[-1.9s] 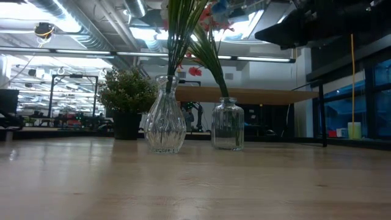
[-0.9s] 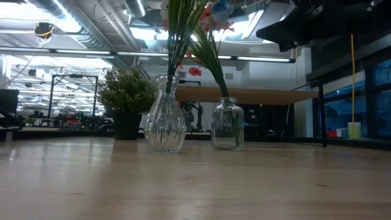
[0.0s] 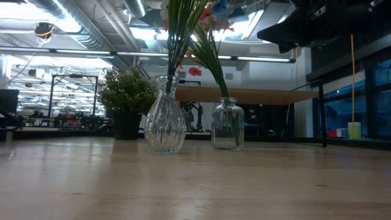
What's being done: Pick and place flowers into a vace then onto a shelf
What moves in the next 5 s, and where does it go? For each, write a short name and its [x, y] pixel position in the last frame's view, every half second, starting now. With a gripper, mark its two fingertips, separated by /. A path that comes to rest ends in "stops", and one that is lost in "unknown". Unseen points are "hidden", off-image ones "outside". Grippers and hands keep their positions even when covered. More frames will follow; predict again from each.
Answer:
red flower bunch: hidden hidden hidden [156, 4] [168, 6] [173, 9] [177, 13] [182, 31] [182, 33] [182, 35] [175, 35]
robot's left gripper: outside outside outside outside outside [179, 4]/[179, 2] [181, 15]/[181, 14] [186, 40]/[186, 40] [186, 40]/[186, 39] [184, 47]/[185, 43] [178, 45]/[181, 40]

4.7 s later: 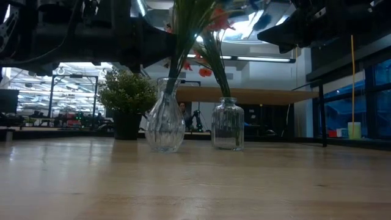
red flower bunch: [182, 35] [170, 35] [159, 35] [159, 38] [158, 40] [158, 42] stops
robot's left gripper: [183, 47]/[185, 42] [174, 42]/[178, 39] [165, 36]/[170, 30] [165, 46]/[172, 41] [163, 48]/[173, 40] [156, 44]/[166, 37] [142, 36]/[153, 32] [113, 18]/[123, 12] [109, 12]/[109, 12] [109, 11]/[109, 10] [109, 9]/[109, 9]
robot's right gripper: [259, 40]/[259, 40] [259, 40]/[259, 40] [259, 40]/[259, 40] [259, 40]/[259, 40] [259, 40]/[259, 40] [259, 40]/[259, 40] [259, 40]/[259, 40] [258, 40]/[258, 40] [259, 41]/[258, 41] [264, 46]/[258, 50] [263, 47]/[256, 54]

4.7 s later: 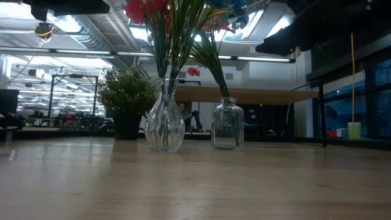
robot's left gripper: [109, 9]/[109, 9] [109, 9]/[109, 9] outside [146, 8]/[146, 8] [128, 25]/[128, 25] [132, 34]/[132, 34] stops
robot's right gripper: [265, 46]/[256, 53] [270, 55]/[260, 64] [273, 59]/[263, 69] [274, 55]/[262, 66] [269, 73]/[255, 82] [252, 99]/[244, 107] [234, 118]/[230, 122] [226, 118]/[223, 123] [220, 121]/[219, 125] stops

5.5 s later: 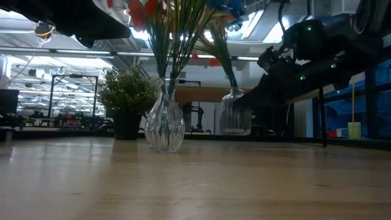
short glass bottle vase: [236, 113] [241, 104] [244, 95] [251, 89] [261, 94] [267, 106] [272, 112] [276, 117] [281, 122] [274, 96] [269, 65]
red flower bunch: [156, 44] [159, 45] [161, 44] [165, 43] [169, 43] stops
pink and white flower bunch: [218, 52] [224, 45] [230, 38] [235, 33] [239, 39] [241, 50] [245, 57] [247, 63] [249, 70] [258, 41] [263, 17]
robot's right gripper: [234, 108]/[234, 112] [240, 99]/[241, 103] [242, 91]/[243, 94] [246, 79]/[247, 84] [258, 91]/[259, 93] [262, 100]/[264, 101] [267, 106]/[269, 108] [274, 116]/[275, 117] [276, 120]/[279, 119] [269, 93]/[272, 96] [267, 60]/[269, 66]

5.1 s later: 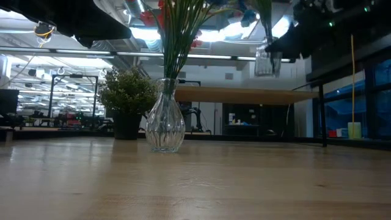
short glass bottle vase: [268, 58] [268, 59] [267, 69] [269, 78] [271, 82] [272, 83] [273, 83] stops
pink and white flower bunch: [264, 12] [264, 13] [260, 26] [260, 35] [262, 39] [264, 40] stops
robot's right gripper: [266, 55]/[269, 60] [264, 56]/[270, 60] [260, 64]/[268, 69] [262, 73]/[270, 77] [266, 79]/[274, 82] [266, 80]/[275, 84] [266, 80]/[276, 85] [269, 79]/[278, 83] [268, 79]/[279, 84] [269, 71]/[281, 77] [276, 57]/[283, 69]

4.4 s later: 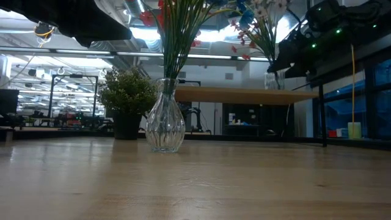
robot's left gripper: [132, 36]/[132, 36] [132, 36]/[132, 36] [128, 44]/[128, 44] [127, 44]/[127, 44] [127, 44]/[127, 44] [129, 46]/[125, 42] [130, 45]/[119, 36] [140, 70]/[133, 64] [158, 90]/[157, 84] [164, 99]/[167, 91] [171, 98]/[174, 89]
robot's right gripper: [268, 75]/[280, 81] [276, 59]/[284, 70] [276, 56]/[281, 70] [279, 70]/[281, 84] [279, 62]/[276, 69] [278, 58]/[278, 58] [275, 54]/[275, 55] [273, 51]/[273, 51] [274, 52]/[274, 52] [278, 48]/[278, 48] [277, 49]/[277, 50]

